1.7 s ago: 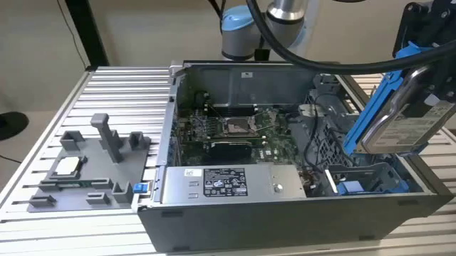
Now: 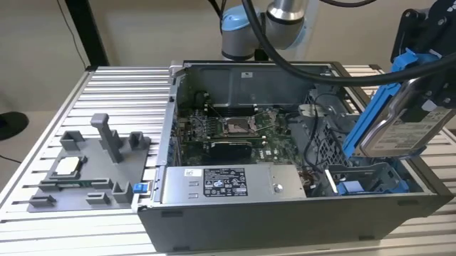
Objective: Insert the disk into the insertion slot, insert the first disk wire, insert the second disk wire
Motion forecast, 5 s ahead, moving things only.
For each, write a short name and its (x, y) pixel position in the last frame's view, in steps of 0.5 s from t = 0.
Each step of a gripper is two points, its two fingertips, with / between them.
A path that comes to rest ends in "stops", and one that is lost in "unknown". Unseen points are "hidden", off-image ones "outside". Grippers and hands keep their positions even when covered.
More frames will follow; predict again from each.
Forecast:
hard disk in blue caddy: (400, 112) (396, 117) (393, 122) (390, 128) (386, 133) (383, 138) (379, 143) (377, 146) (375, 149) (373, 152) (368, 160)
gripper: (401, 112)/(401, 112) (399, 117)/(399, 117) (396, 123)/(396, 123) (393, 128)/(393, 128) (389, 132)/(389, 132) (386, 137)/(386, 137) (382, 142)/(382, 142) (380, 145)/(380, 145) (379, 148)/(379, 148) (376, 152)/(376, 152) (376, 152)/(376, 152)

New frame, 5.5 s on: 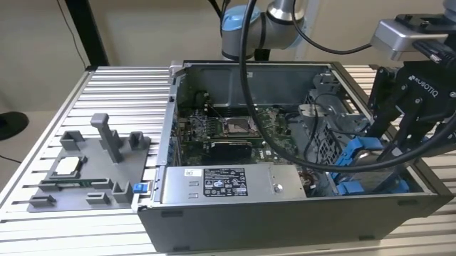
hard disk in blue caddy: (361, 171) (360, 175) (358, 178) (357, 181) stops
gripper: (377, 150)/(377, 150) (378, 148)/(378, 148) (375, 133)/(389, 150) (369, 116)/(404, 161) (364, 111)/(397, 154) (361, 108)/(392, 148) (362, 110)/(393, 150) (358, 112)/(390, 152) stops

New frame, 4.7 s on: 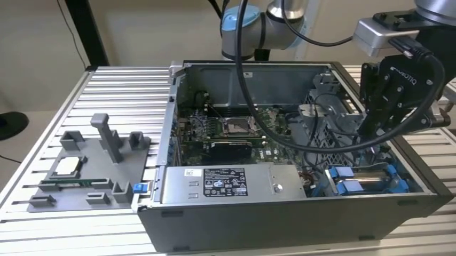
gripper: (356, 112)/(390, 152) (356, 112)/(391, 152) (356, 112)/(392, 152) (356, 113)/(392, 152) (355, 113)/(391, 153) (354, 113)/(390, 153) (354, 114)/(390, 153) (366, 138)/(366, 138) (366, 138)/(366, 138) (370, 138)/(370, 138) (380, 139)/(380, 139)

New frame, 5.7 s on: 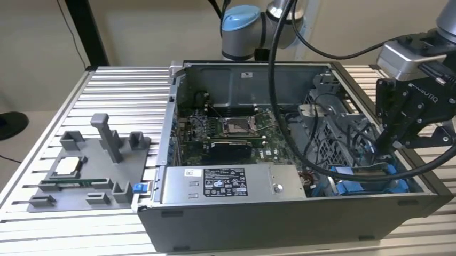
gripper: (383, 147)/(383, 147) (382, 152)/(382, 152) (381, 155)/(381, 155) (379, 158)/(379, 158) (376, 160)/(376, 160) (373, 162)/(373, 162) (377, 162)/(377, 162) (379, 162)/(379, 162) (382, 161)/(382, 161) stops

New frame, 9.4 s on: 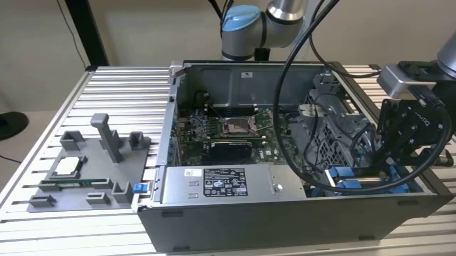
gripper: (378, 163)/(378, 163) (378, 164)/(378, 164) (377, 165)/(377, 165) (377, 165)/(377, 165) (369, 141)/(395, 183) (370, 140)/(396, 181) (375, 133)/(402, 175) (379, 126)/(408, 168) (382, 121)/(412, 162) (385, 120)/(415, 161) (387, 122)/(416, 162)

